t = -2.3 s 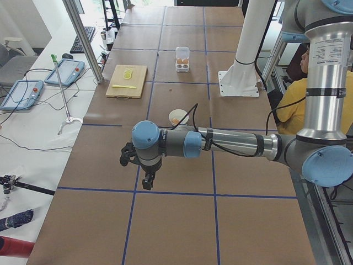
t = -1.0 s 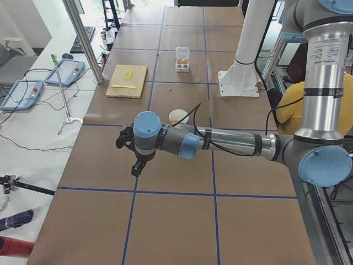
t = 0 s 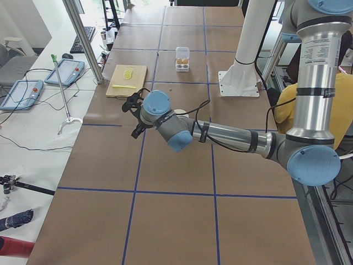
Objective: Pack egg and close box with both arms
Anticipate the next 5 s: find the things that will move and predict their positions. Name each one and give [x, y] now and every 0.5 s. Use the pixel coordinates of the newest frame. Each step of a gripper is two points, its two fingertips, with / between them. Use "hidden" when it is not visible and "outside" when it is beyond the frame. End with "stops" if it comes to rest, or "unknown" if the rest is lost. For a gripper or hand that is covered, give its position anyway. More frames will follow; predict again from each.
robot's left gripper: [136, 134]/[149, 120] [151, 117]/[157, 103] [168, 115]/[169, 105] [174, 120]/[177, 110] [176, 119]/[180, 111] [175, 119]/[179, 112] [174, 121]/[179, 114] stops

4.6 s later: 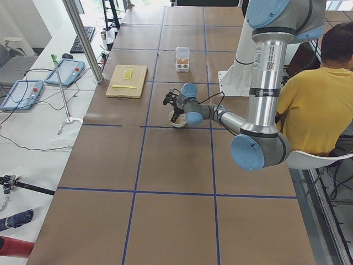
brown egg: [177, 120] [177, 119] [177, 119] [176, 117] [172, 108] hidden hidden hidden hidden [184, 65] [185, 65]
robot's left gripper: [172, 122]/[176, 115] [172, 122]/[177, 115] [172, 122]/[176, 116] [172, 119]/[176, 114] [169, 110]/[173, 106] [163, 85]/[168, 82] [168, 68]/[174, 65] [178, 60]/[184, 59] [181, 61]/[187, 60] stops

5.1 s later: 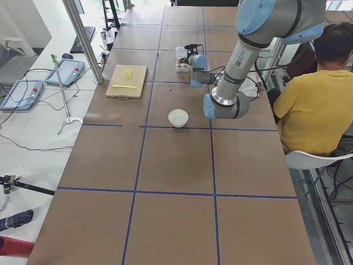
robot's left gripper: [182, 59]/[187, 59] [182, 60]/[187, 59] [182, 60]/[187, 59] [180, 60]/[190, 59] [178, 59]/[189, 56] [174, 62]/[184, 58] [159, 75]/[169, 70] [132, 93]/[145, 89] [122, 131]/[135, 122] [134, 173]/[143, 158] [159, 201]/[165, 181]

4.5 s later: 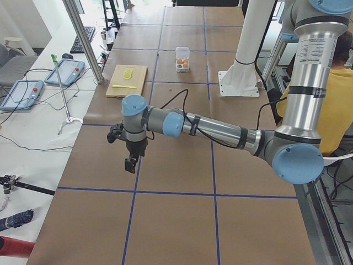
robot's left gripper: [133, 172]/[142, 157] [159, 201]/[165, 181] [160, 203]/[165, 183] [159, 202]/[165, 182] [155, 199]/[161, 179] stops
robot's right gripper: [174, 7]/[173, 3] [175, 8]/[174, 3] [175, 11]/[175, 7] [176, 25]/[177, 21] [180, 44]/[181, 40] [182, 51]/[183, 47] [178, 46]/[179, 41] [172, 27]/[172, 21] [173, 10]/[172, 4] [184, 8]/[183, 4] [183, 6]/[181, 2]

